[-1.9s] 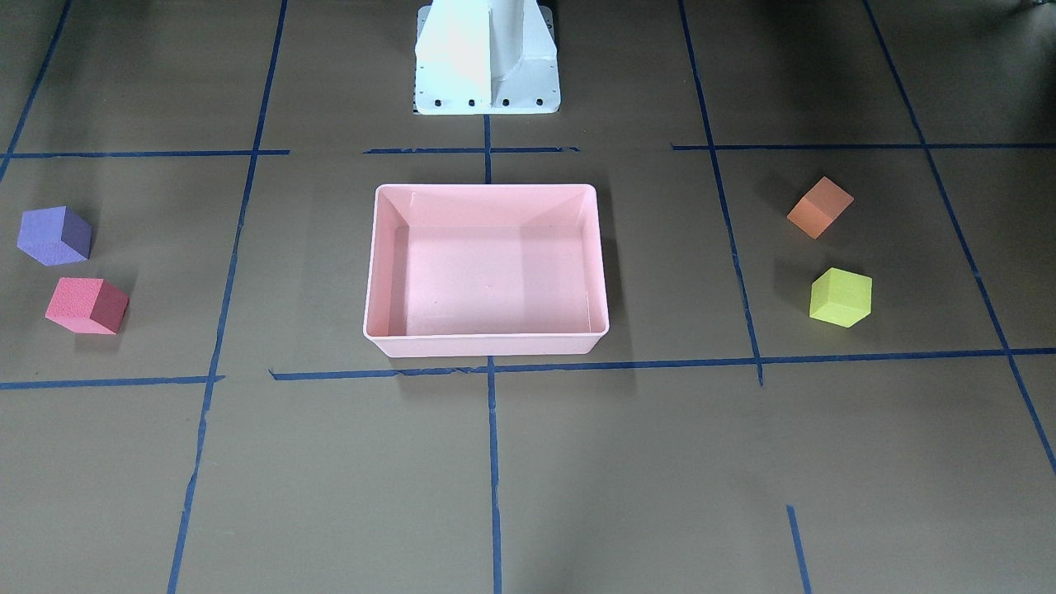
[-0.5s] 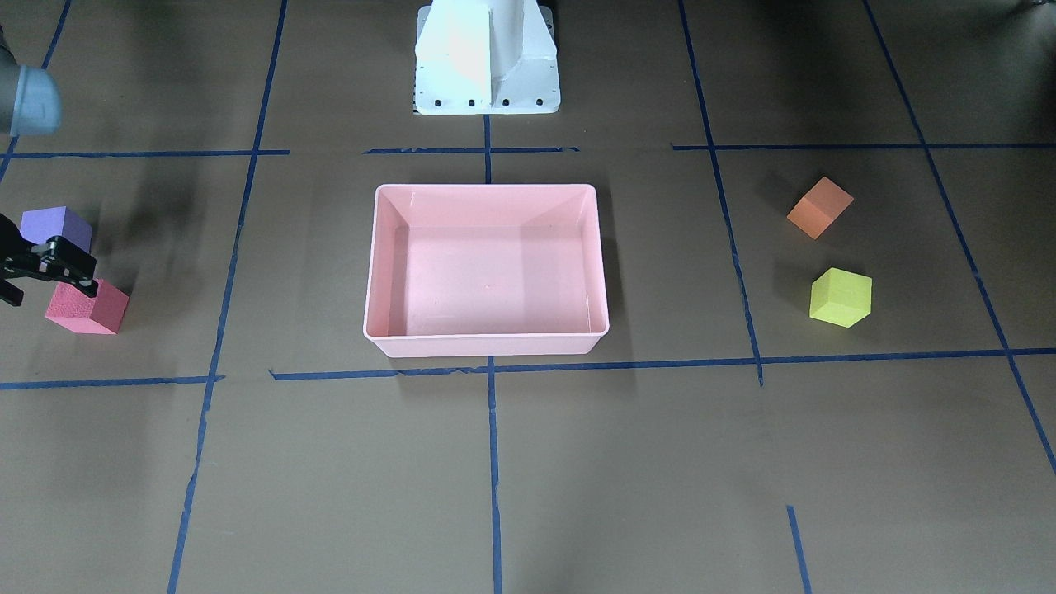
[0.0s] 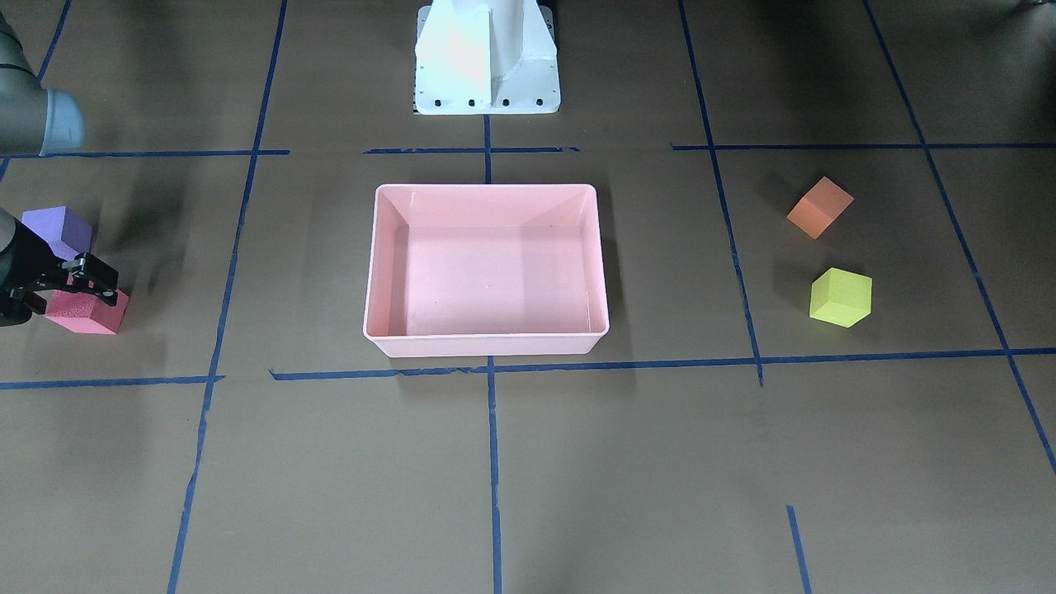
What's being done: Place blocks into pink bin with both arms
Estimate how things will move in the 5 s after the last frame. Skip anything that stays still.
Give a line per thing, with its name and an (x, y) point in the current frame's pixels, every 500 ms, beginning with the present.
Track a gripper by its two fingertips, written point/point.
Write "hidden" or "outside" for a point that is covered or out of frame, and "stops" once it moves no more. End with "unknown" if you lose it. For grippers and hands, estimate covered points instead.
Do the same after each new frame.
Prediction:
red block: (87, 305) (120, 307) (153, 309) (202, 307) (300, 297) (398, 287) (477, 279) stops
robot's left gripper: outside outside outside outside outside outside outside/(994, 189) (979, 259)/(919, 239) (904, 293)/(847, 277) (870, 302)/(815, 287) (865, 302)/(810, 288)
robot's right gripper: (112, 302)/(46, 310) (124, 302)/(64, 309) (140, 303)/(97, 310) (250, 297)/(205, 304) (428, 248)/(385, 250) (486, 225)/(424, 225) (432, 246)/(364, 249) (284, 269)/(209, 284) (141, 270)/(62, 294) (120, 266)/(41, 290) (117, 265)/(38, 289)

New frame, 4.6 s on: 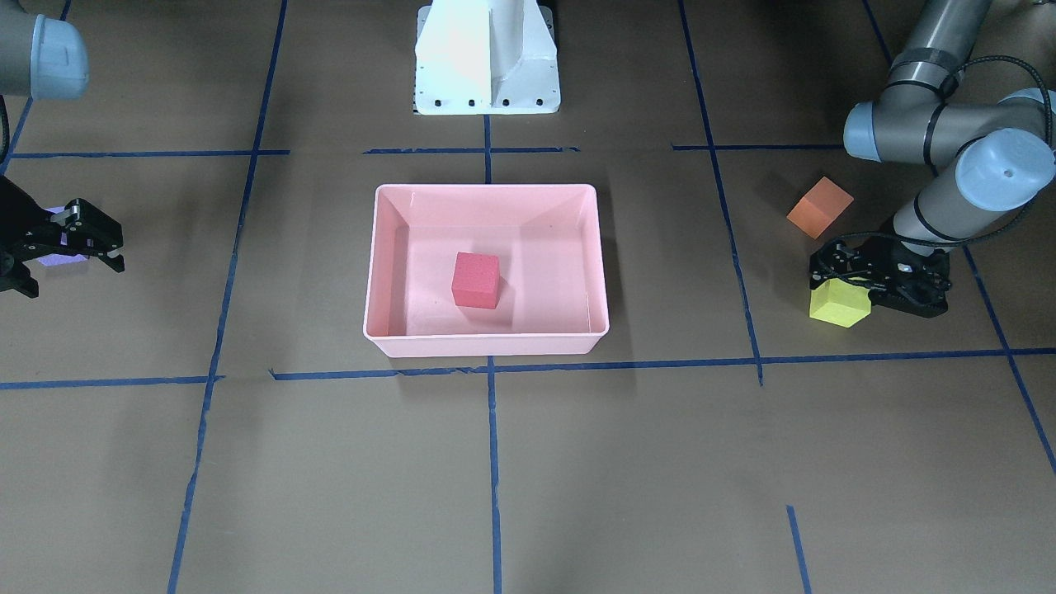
yellow block: (840, 297) (816, 300) (792, 303) (767, 307) (662, 278) (572, 257) (564, 269) stops
purple block: (54, 236) (54, 236) (54, 236) (54, 236) (54, 236) (54, 236) (54, 236) (54, 236) (54, 236) (65, 236) (113, 241)
robot's left gripper: (869, 302)/(814, 288) (862, 302)/(809, 288) (839, 305)/(805, 296) (789, 308)/(751, 302) (658, 274)/(619, 274) (589, 249)/(538, 250) (589, 245)/(528, 246) (590, 244)/(529, 245) (591, 244)/(530, 245) (592, 244)/(531, 244) (622, 234)/(561, 229)
robot's right gripper: (119, 266)/(40, 290) (116, 265)/(36, 288) (94, 263)/(14, 288) outside outside outside (42, 203)/outside (66, 213)/(4, 228) (81, 230)/(22, 244) (85, 233)/(44, 244) (135, 235)/(94, 246)

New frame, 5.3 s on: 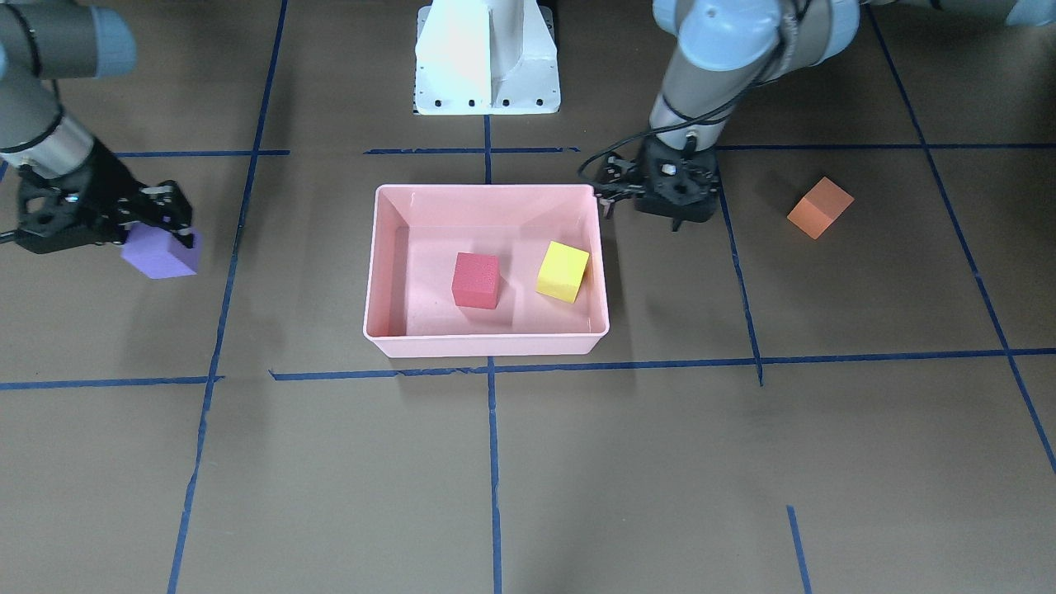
purple block: (162, 249) (301, 224) (404, 212) (419, 232) (434, 252) stops
orange block: (820, 206) (820, 206) (820, 206) (820, 206) (820, 206) (820, 206) (820, 206) (820, 206) (804, 206) (783, 205) (699, 203)
robot's left gripper: (673, 231)/(612, 220) (800, 228)/(737, 211) (881, 200)/(818, 185) (895, 193)/(836, 180) (884, 201)/(829, 175) (872, 209)/(823, 179) (849, 216)/(804, 184) (837, 223)/(795, 192) (819, 217)/(789, 193) (794, 211)/(769, 193) (725, 230)/(693, 217)
robot's right gripper: (196, 244)/(154, 252) (353, 222)/(311, 225) (441, 204)/(401, 203) (463, 196)/(400, 194) (450, 184)/(387, 188) (444, 187)/(380, 190) (436, 189)/(372, 192) (433, 189)/(369, 192) (432, 190)/(368, 194) (409, 198)/(342, 207) (322, 220)/(250, 236)

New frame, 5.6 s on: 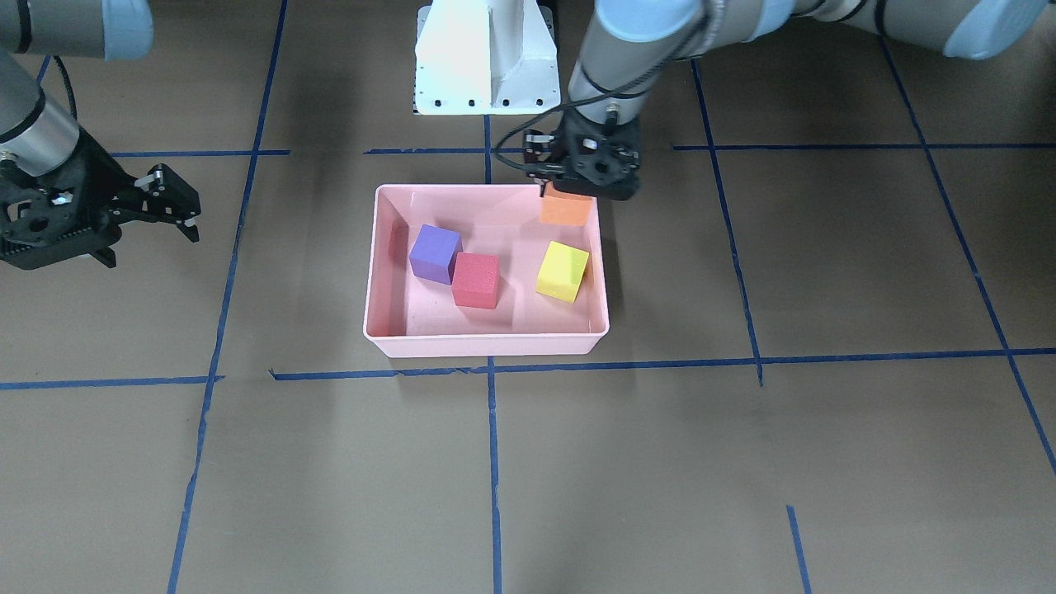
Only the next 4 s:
orange block: (566, 200) (542, 228) (525, 248) stops
robot's left gripper: (582, 204)/(545, 199) (534, 205)/(482, 203) (569, 202)/(506, 197) (697, 228)/(633, 215) (940, 253)/(869, 233) outside outside stops
robot's right gripper: (195, 236)/(119, 260) (155, 235)/(78, 261) (114, 227)/(36, 253) outside outside outside stops

